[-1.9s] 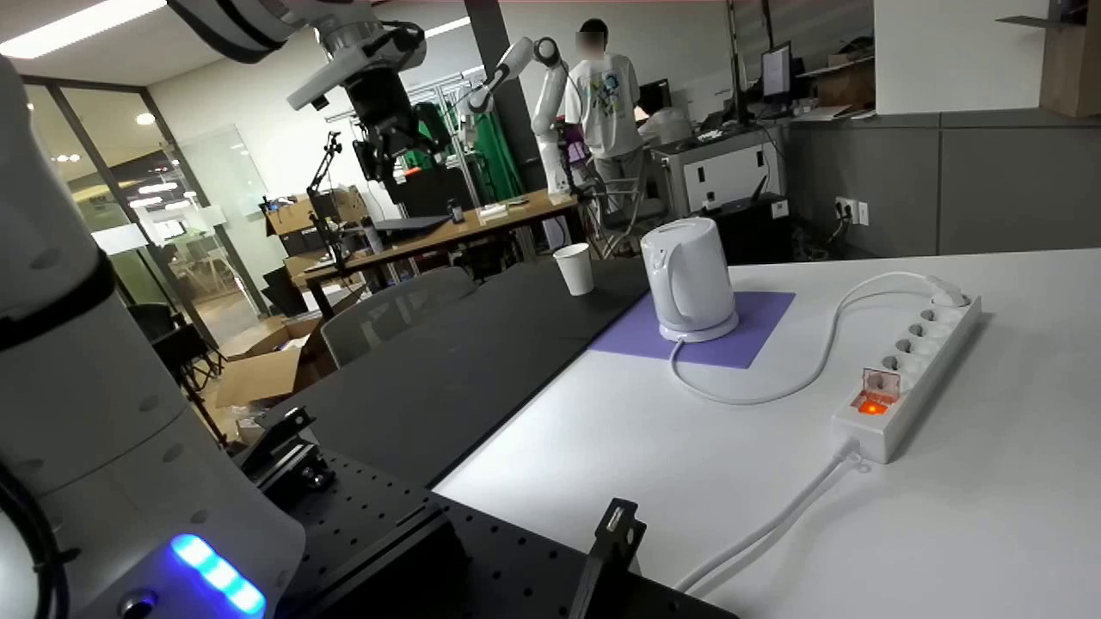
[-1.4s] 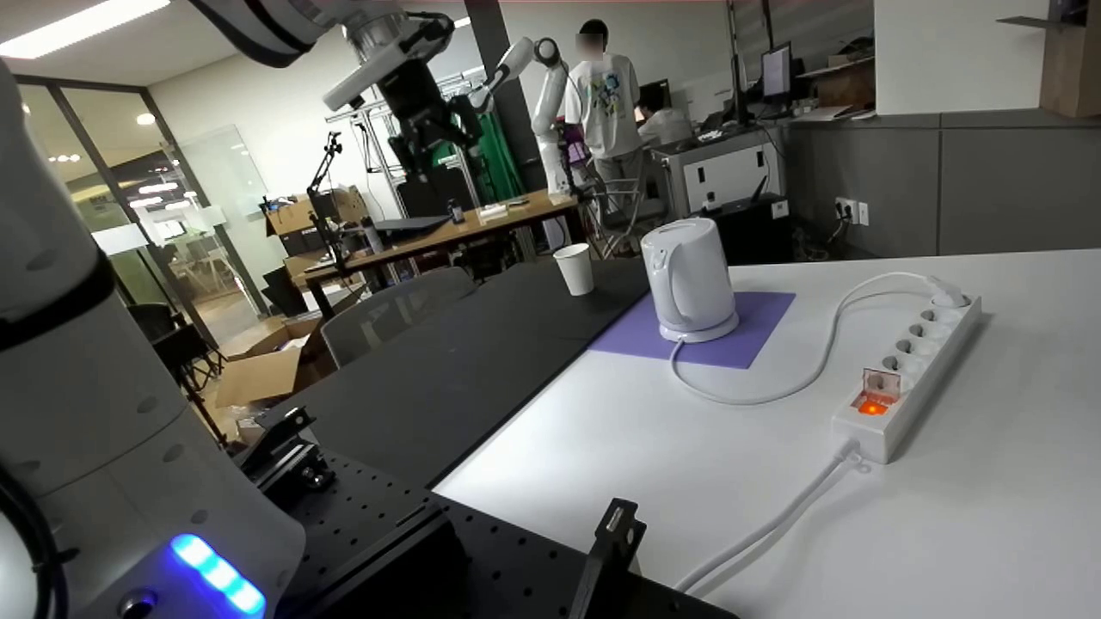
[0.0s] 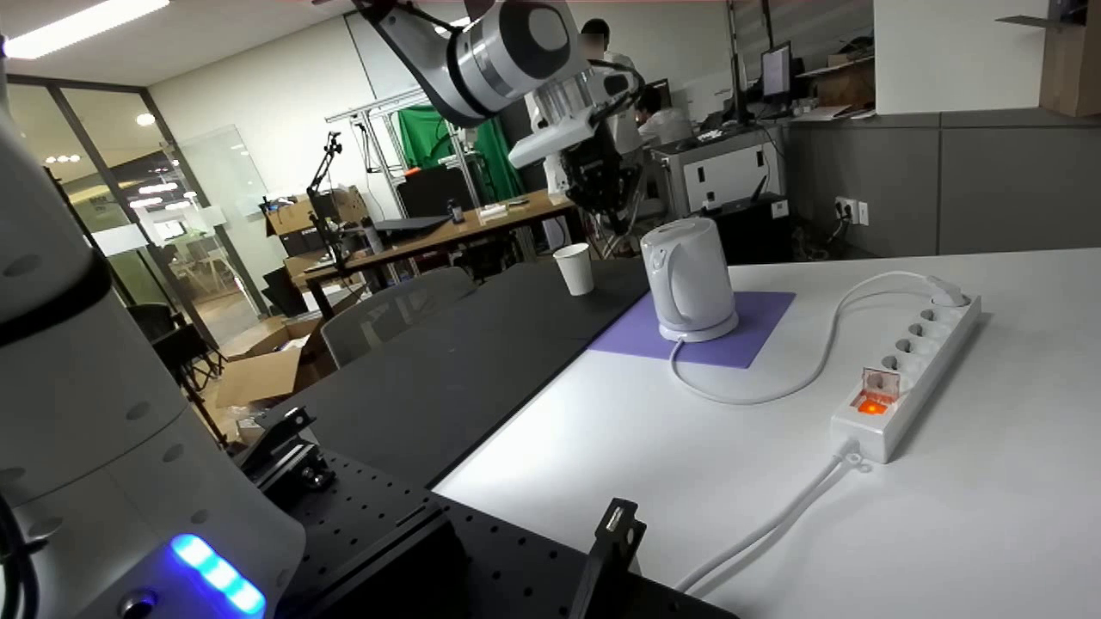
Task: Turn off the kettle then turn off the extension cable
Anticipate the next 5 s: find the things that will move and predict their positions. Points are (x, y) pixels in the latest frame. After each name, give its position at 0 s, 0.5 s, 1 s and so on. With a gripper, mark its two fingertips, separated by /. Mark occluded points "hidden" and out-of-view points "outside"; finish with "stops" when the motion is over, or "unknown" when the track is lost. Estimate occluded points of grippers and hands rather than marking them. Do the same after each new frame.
gripper: (624, 231)/(623, 231) (632, 244)/(632, 245) (641, 256)/(641, 256) (650, 259)/(650, 259) (655, 259)/(655, 259) (658, 257)/(658, 258) (657, 258)/(657, 258) (658, 258)/(658, 258) (657, 258)/(656, 258) (650, 259)/(649, 259) (641, 262)/(641, 262)

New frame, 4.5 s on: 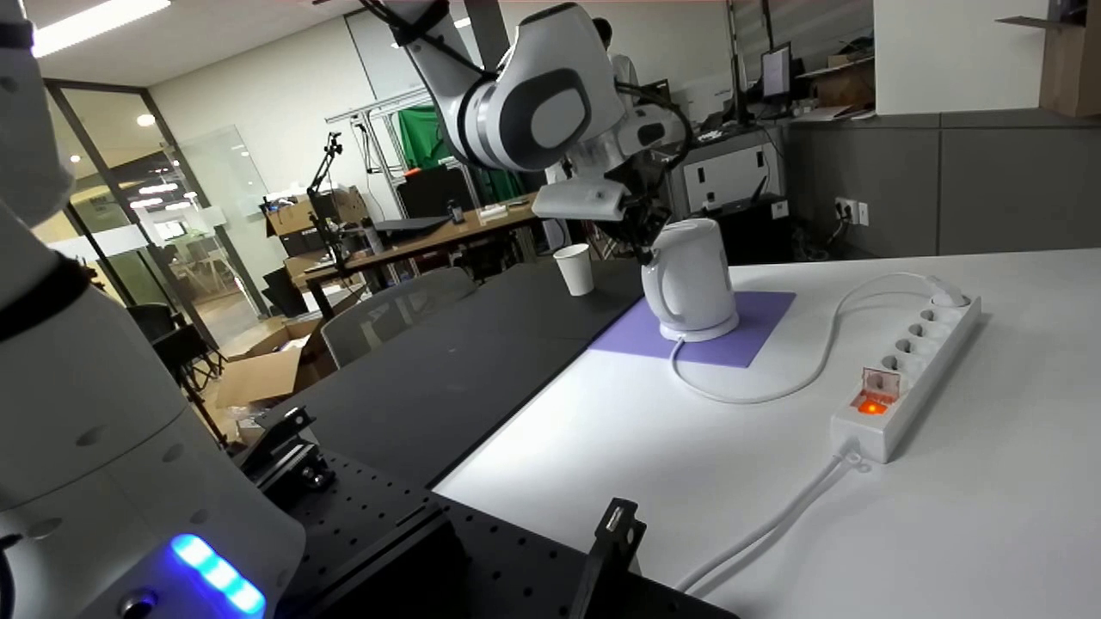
gripper: (648, 259)/(648, 259) (641, 262)/(641, 262) (637, 263)/(636, 262) (599, 255)/(599, 255) (592, 212)/(592, 212) (618, 205)/(618, 205) (617, 206)/(616, 206) (671, 211)/(671, 211) (779, 273)/(778, 273) (809, 303)/(808, 303) (807, 301)/(806, 301)

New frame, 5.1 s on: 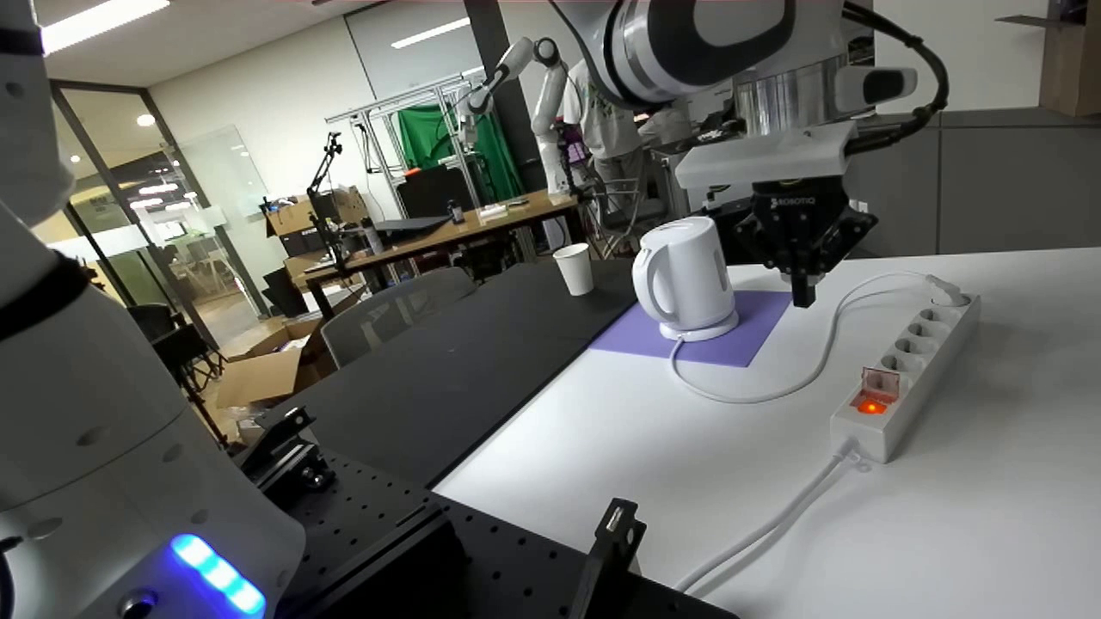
gripper: (807, 302)/(806, 302) (836, 353)/(835, 353) (858, 395)/(857, 395) (868, 396)/(867, 396) (867, 403)/(866, 402) (875, 405)/(874, 405) (884, 410)/(884, 410) (889, 403)/(888, 402) (884, 393)/(883, 393) (864, 384)/(863, 384) (847, 317)/(841, 319)

